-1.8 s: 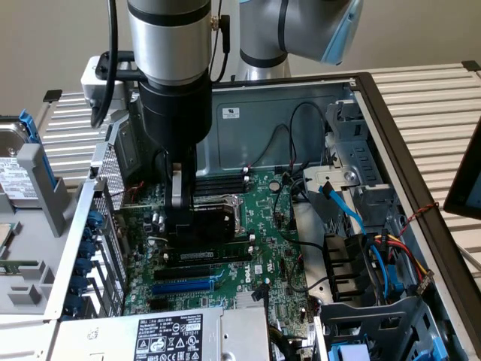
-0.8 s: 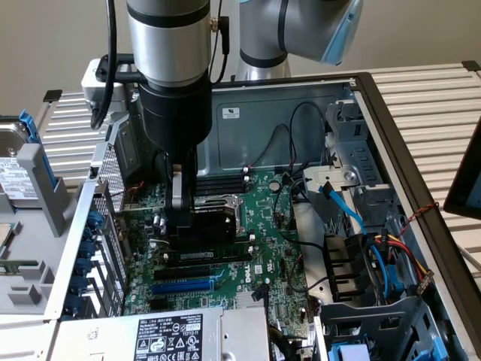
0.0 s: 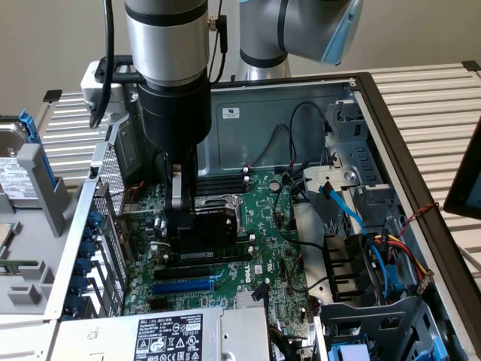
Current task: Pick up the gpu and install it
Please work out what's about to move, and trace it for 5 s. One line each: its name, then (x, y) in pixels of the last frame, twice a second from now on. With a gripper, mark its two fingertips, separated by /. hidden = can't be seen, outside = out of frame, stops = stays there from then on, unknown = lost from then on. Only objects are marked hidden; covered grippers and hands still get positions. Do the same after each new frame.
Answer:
graphics card with black cooler: (181, 232) (181, 235) (181, 240) (180, 243) (178, 245) (177, 248) (177, 250) (176, 252) (175, 254) stops
gripper: (202, 237)/(200, 247) (202, 240)/(200, 250) (202, 246)/(200, 256) (201, 250)/(199, 260) (199, 251)/(197, 262) (199, 255)/(197, 265) (198, 257)/(196, 267) (197, 261)/(195, 272) (196, 263)/(193, 274) stops

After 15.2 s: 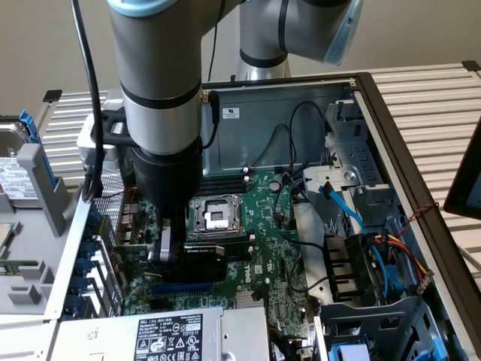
graphics card with black cooler: (173, 265) (173, 264) (173, 264) (174, 264) (174, 263) (177, 263) (180, 260) stops
gripper: (191, 273)/(188, 285) (191, 272)/(188, 283) (191, 272)/(188, 284) (191, 272)/(188, 284) (191, 272)/(188, 284) (196, 272)/(193, 283) (200, 264)/(198, 275) stops

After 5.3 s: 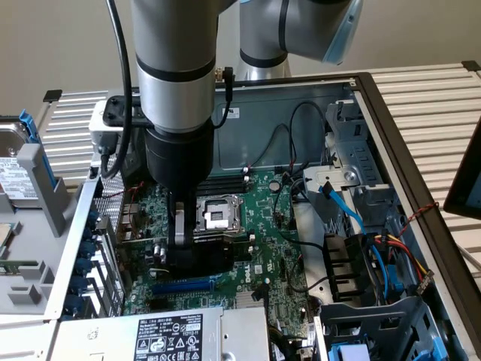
gripper: (199, 265)/(197, 276) (195, 268)/(193, 279) (195, 267)/(193, 278) (193, 268)/(191, 279) (193, 270)/(191, 281) (193, 270)/(191, 281) stops

